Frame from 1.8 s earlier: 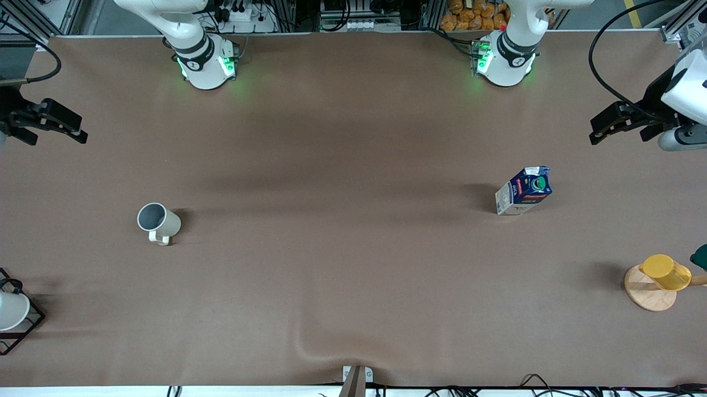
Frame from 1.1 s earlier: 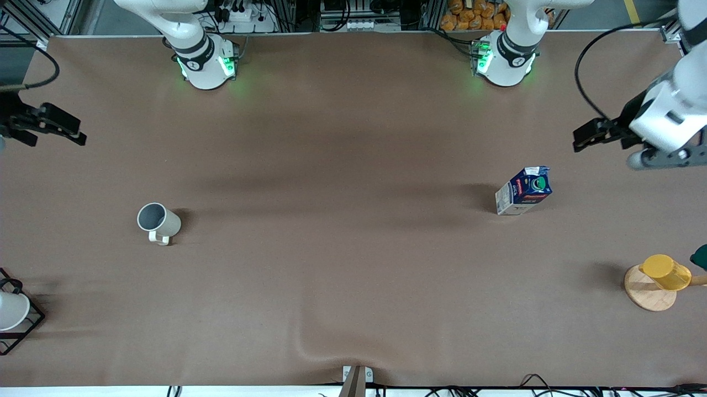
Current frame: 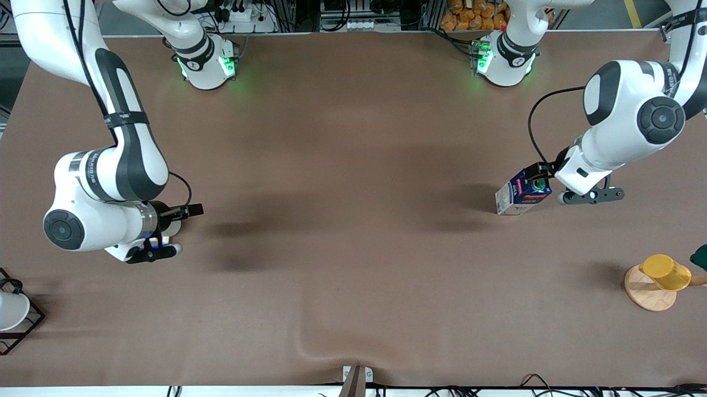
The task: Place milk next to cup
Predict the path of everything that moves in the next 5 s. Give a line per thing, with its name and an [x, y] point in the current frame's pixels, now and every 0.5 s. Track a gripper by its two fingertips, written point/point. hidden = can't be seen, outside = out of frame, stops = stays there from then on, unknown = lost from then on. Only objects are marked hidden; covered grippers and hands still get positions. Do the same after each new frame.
grey-white mug: [159, 223] [159, 223] [159, 223] [161, 225] [163, 227] [165, 229] [184, 242] [237, 232] [302, 214] [331, 219] [353, 223]
blue and white milk carton: [523, 191] [523, 191] [523, 191] [523, 191] [523, 192] [523, 192] [521, 195] [515, 199] [506, 201] [500, 199] [493, 197]
robot's left gripper: [530, 179]/[564, 176] [525, 183]/[558, 180] [522, 185]/[553, 183] [524, 186]/[547, 184] [522, 186]/[543, 184] [524, 186]/[542, 185] [521, 188]/[540, 187] [520, 188]/[540, 188] [510, 188]/[531, 189] [505, 185]/[526, 186] [495, 180]/[516, 182]
robot's right gripper: [170, 215]/[200, 209] [138, 227]/[170, 217] [119, 237]/[149, 224] [124, 226]/[152, 213] [140, 222]/[153, 217] [149, 230]/[151, 230] [162, 247]/[164, 247] [213, 241]/[215, 241] [294, 220]/[295, 219] [340, 230]/[341, 229] [340, 236]/[341, 235]

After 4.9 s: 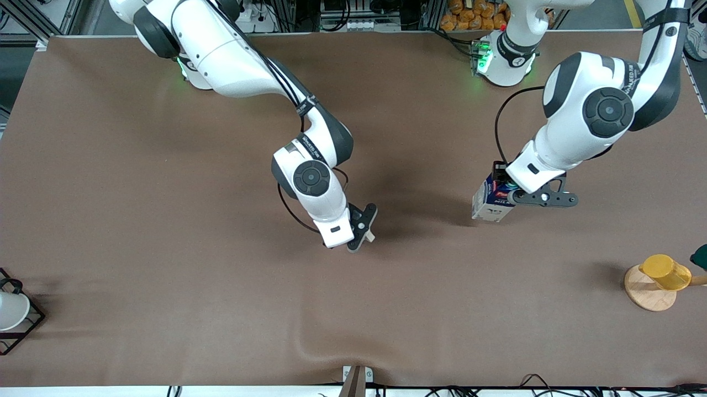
blue and white milk carton: [496, 197] [485, 194] [470, 192] [442, 180] [414, 168] [379, 172] [357, 173] [352, 176] [352, 181] stops
robot's left gripper: [499, 182]/[519, 183] [490, 178]/[511, 178] [470, 174]/[491, 174] [445, 165]/[466, 165] [408, 146]/[428, 148] [370, 153]/[389, 154] [347, 159]/[366, 158] [342, 162]/[360, 162] [343, 172]/[361, 171] stops
robot's right gripper: [344, 235]/[344, 234] [334, 230]/[334, 228] [334, 242]/[342, 225] [301, 258]/[318, 228] [223, 255]/[250, 227] [139, 228]/[175, 204] [95, 184]/[136, 175] [75, 167]/[117, 166] [64, 156]/[106, 158] [59, 150]/[101, 152] [65, 149]/[105, 151]

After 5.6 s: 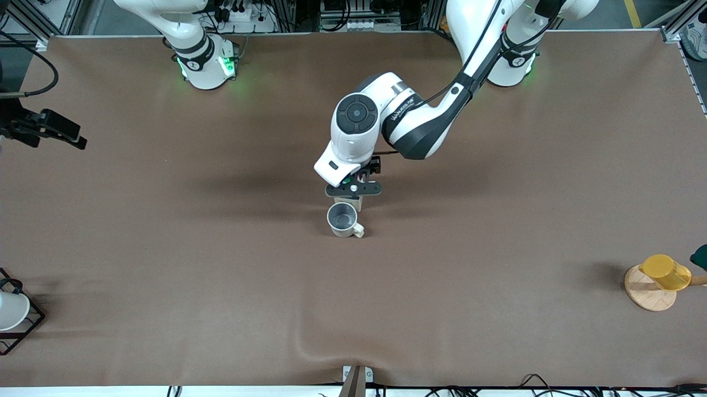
robot's left gripper: [333, 175]/[364, 174] [341, 170]/[376, 168] [402, 173]/[441, 165] [474, 179]/[515, 166] [543, 181]/[588, 171] [573, 180]/[620, 173] [583, 172]/[631, 165] [578, 166]/[625, 159] [575, 169]/[622, 162] [589, 164]/[635, 157] [589, 154]/[637, 149]
robot's right gripper: [41, 144]/[84, 145] [26, 138]/[72, 142] [27, 139]/[72, 142] [28, 140]/[73, 143] stops

